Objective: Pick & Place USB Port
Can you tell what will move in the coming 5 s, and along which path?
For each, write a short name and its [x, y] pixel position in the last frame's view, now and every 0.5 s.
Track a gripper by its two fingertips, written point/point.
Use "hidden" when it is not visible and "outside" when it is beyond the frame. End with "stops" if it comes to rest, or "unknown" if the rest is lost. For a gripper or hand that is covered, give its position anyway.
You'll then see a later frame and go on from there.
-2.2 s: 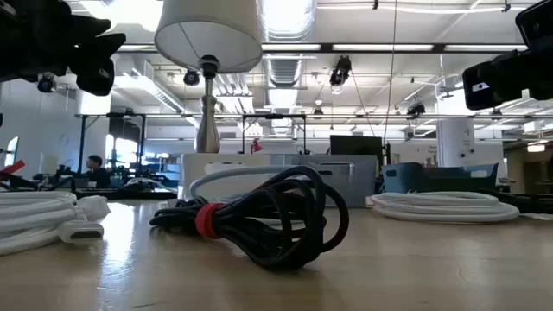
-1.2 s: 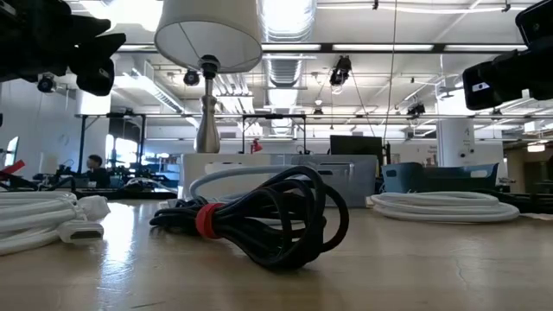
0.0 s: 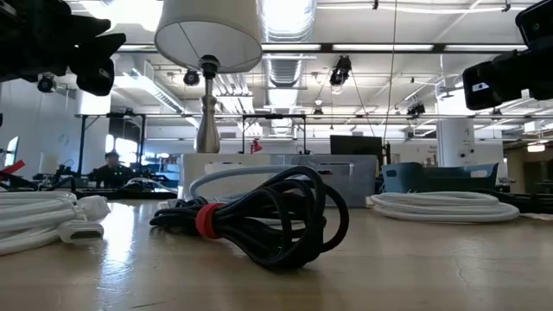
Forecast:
thin black cable bundle: [45, 192] [45, 192] [45, 192] [45, 192] [45, 192] [45, 192] [45, 192] [45, 192] [45, 192] [45, 192] [91, 156]
robot's left gripper: [123, 45]/[110, 33] [123, 45]/[110, 33] [123, 45]/[110, 33] [123, 45]/[110, 33] [124, 43]/[111, 31] [125, 44]/[113, 33] [137, 68]/[133, 56] [124, 103]/[126, 95] [69, 160]/[77, 158] [47, 187]/[55, 188] [76, 194]/[77, 194]
robot's right gripper: [496, 69]/[482, 74] [494, 70]/[483, 74] [495, 69]/[482, 74] [494, 68]/[483, 73] outside/[477, 8] [447, 9]/[443, 16] [440, 17]/[433, 31] [440, 2]/[434, 15] [432, 15]/[427, 26] [431, 18]/[425, 29] [431, 5]/[426, 16]

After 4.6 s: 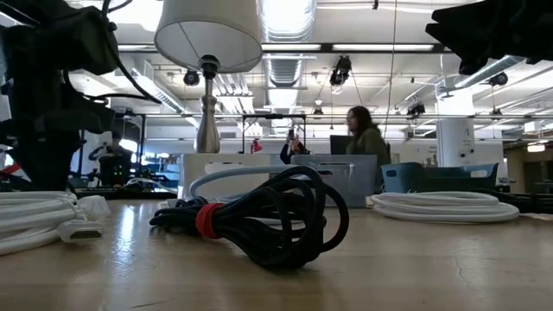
thin black cable bundle: [45, 192] [103, 147] [161, 103] [209, 115] [219, 164] hidden hidden hidden hidden hidden hidden
robot's left gripper: [51, 190]/[58, 190] [91, 188]/[91, 188] [186, 86]/[186, 85] [219, 96]/[219, 95] [226, 161]/[228, 161] [226, 166]/[229, 166] [226, 167]/[232, 168] [233, 150]/[242, 151] [233, 150]/[242, 150] [240, 145]/[248, 145] [249, 137]/[258, 136]
robot's right gripper: [431, 18]/[426, 28] [431, 1]/[426, 12] outside/[426, 8] outside/[426, 8] outside/[426, 8] [429, 2]/[425, 12] [418, 15]/[413, 28] [448, 117]/[455, 125] [495, 179]/[503, 181] [503, 209]/[515, 208] [504, 218]/[507, 217]

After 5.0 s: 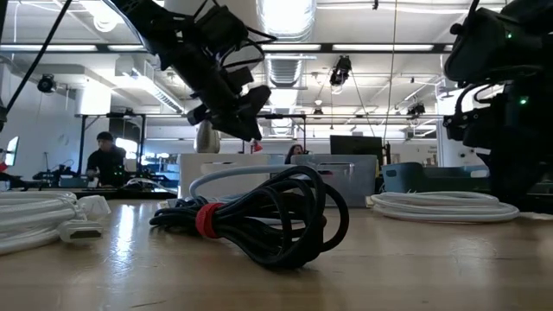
black cable bundle: [521, 204] [496, 177] [429, 119] [378, 88] [336, 62] [334, 60] [333, 58] [333, 55] [333, 56] [331, 70] [302, 92]
robot's left gripper: [249, 137]/[258, 136] [275, 123]/[282, 119] [298, 100]/[303, 93] [314, 90]/[317, 83] [332, 92]/[336, 84] [332, 77]/[337, 69] [331, 77]/[336, 69] [333, 72]/[338, 64] [335, 70]/[337, 67] [332, 86]/[334, 83] [320, 98]/[321, 96]
robot's right gripper: [504, 218]/[507, 217] [467, 180]/[468, 180] [397, 108]/[398, 109] [349, 58]/[351, 61] [319, 48]/[320, 52] [316, 46]/[317, 50] [316, 41]/[316, 45] [316, 38]/[316, 42] [316, 38]/[316, 43] [317, 39]/[316, 47] [327, 38]/[326, 47]

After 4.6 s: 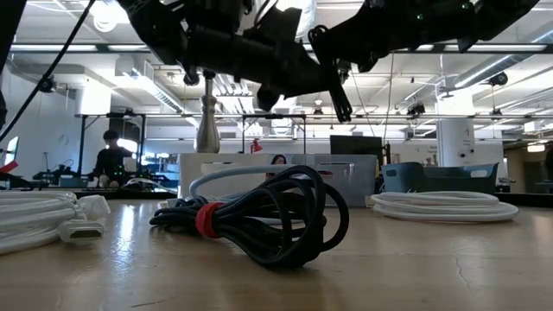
black cable bundle: [331, 73] [295, 97] [259, 121] [229, 144] [223, 162] [219, 173] hidden hidden hidden hidden hidden
black cable with red strap: [254, 219] [254, 219] [254, 219] [254, 219] [254, 219] [254, 219] [254, 219] [254, 219] [254, 219] [264, 224] [281, 231]
robot's left gripper: [331, 87]/[333, 85] [308, 99]/[310, 98] [240, 119]/[242, 119] [220, 157]/[222, 157] [215, 176]/[223, 175] [235, 150]/[243, 149] [278, 105]/[277, 99] [264, 108]/[257, 101] [237, 96]/[215, 82] [217, 179]/[183, 168] [244, 259]/[213, 262]
robot's right gripper: [318, 39]/[317, 47] [331, 47]/[331, 54] [335, 57]/[337, 63] [335, 57]/[337, 63] [335, 57]/[337, 63] [335, 57]/[337, 63] [336, 59]/[337, 64] stops

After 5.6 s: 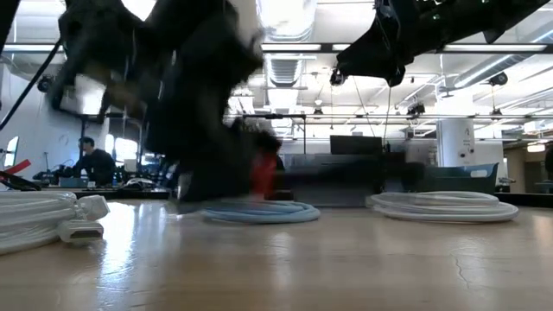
black cable with red strap: [296, 176] [282, 74] [227, 124] [223, 156] [221, 170] [221, 172] stops
robot's left gripper: [266, 186]/[258, 183] [275, 80]/[276, 79] [230, 124]/[234, 123] [221, 172]/[227, 172] [223, 173]/[233, 173] [230, 164]/[240, 164] [230, 159]/[238, 160] [259, 127]/[266, 126] [273, 111]/[279, 109] [273, 111]/[279, 109] [270, 118]/[275, 117]
robot's right gripper: [337, 61]/[340, 71] [337, 60]/[340, 71] [337, 58]/[339, 69] [337, 59]/[339, 69] [337, 59]/[339, 69] [337, 59]/[339, 70] [342, 72]/[345, 83] [367, 103]/[368, 114] [381, 130]/[382, 140] [412, 178]/[414, 182] [418, 175]/[422, 173]

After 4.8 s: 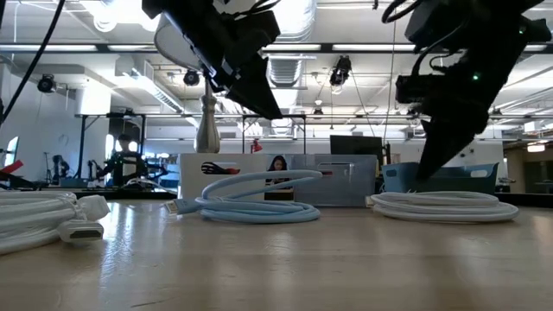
coiled white cable: [443, 206] [444, 206] [446, 206] [431, 161] [392, 121] [347, 105] [326, 119] [338, 145] [346, 165] [346, 177] [346, 177]
translucent plastic bin: [334, 181] [334, 181] [334, 181] [334, 181] [334, 181] [334, 181] [334, 181] [341, 181] [351, 181] [356, 181] [356, 181]
robot's left gripper: [271, 117]/[276, 116] [271, 118]/[277, 116] [272, 117]/[277, 115] [266, 126]/[271, 125] [267, 126]/[274, 123] [270, 115]/[277, 109] [265, 115]/[273, 108] [261, 121]/[270, 113] [260, 123]/[270, 115] [261, 123]/[270, 115] [223, 120]/[218, 110]
robot's right gripper: [418, 178]/[422, 176] [436, 204]/[439, 199] [442, 221]/[443, 217] [422, 173]/[422, 173] [378, 95]/[378, 95] [337, 73]/[337, 72] [334, 111]/[336, 111] [340, 128]/[341, 127] [349, 150]/[351, 148] [347, 149]/[351, 144] [344, 125]/[348, 120]

